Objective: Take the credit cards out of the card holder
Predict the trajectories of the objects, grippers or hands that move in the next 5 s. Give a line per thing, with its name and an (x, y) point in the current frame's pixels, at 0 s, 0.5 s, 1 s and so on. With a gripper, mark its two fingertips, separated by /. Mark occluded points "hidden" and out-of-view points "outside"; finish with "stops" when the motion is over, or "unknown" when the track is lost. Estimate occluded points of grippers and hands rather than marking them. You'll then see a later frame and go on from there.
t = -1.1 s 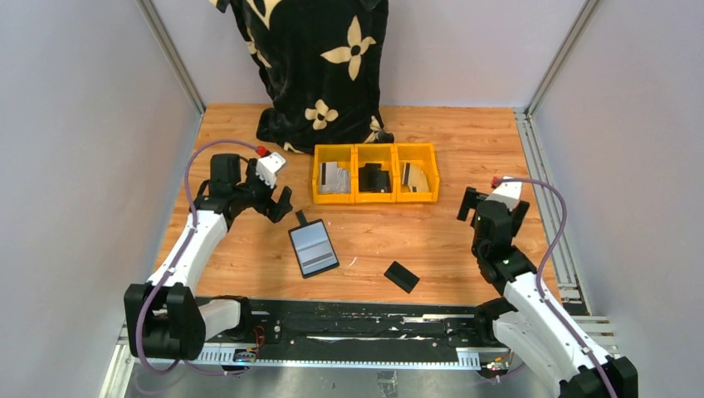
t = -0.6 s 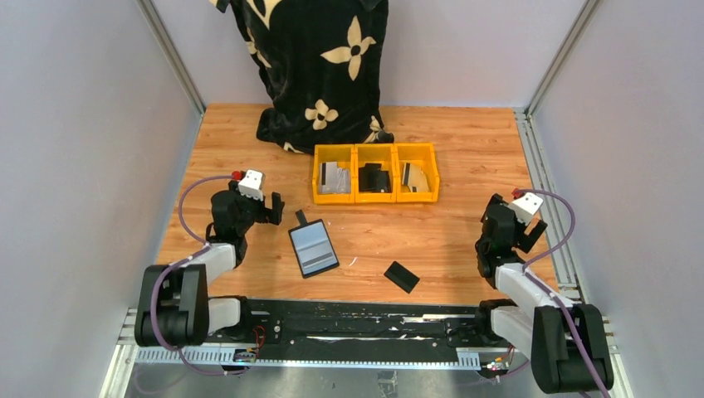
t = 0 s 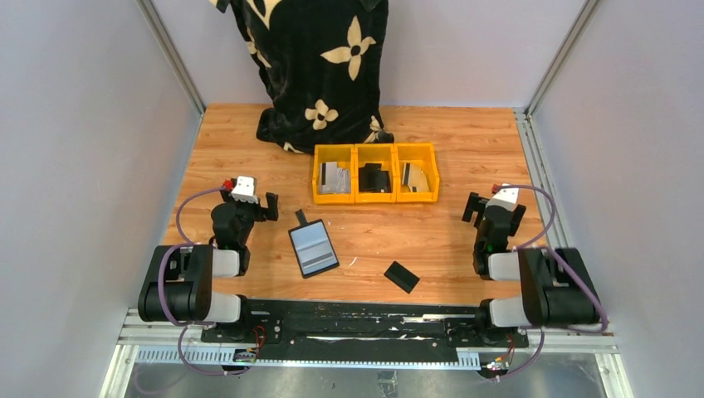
robot's right gripper: (477, 203)/(508, 212) (473, 202)/(504, 207) (473, 202)/(504, 207) (473, 202)/(504, 207) (473, 202)/(504, 207) (473, 202)/(504, 207) (473, 202)/(504, 207) (473, 202)/(504, 207) (473, 201)/(505, 207) (466, 200)/(497, 202) (465, 200)/(496, 201)

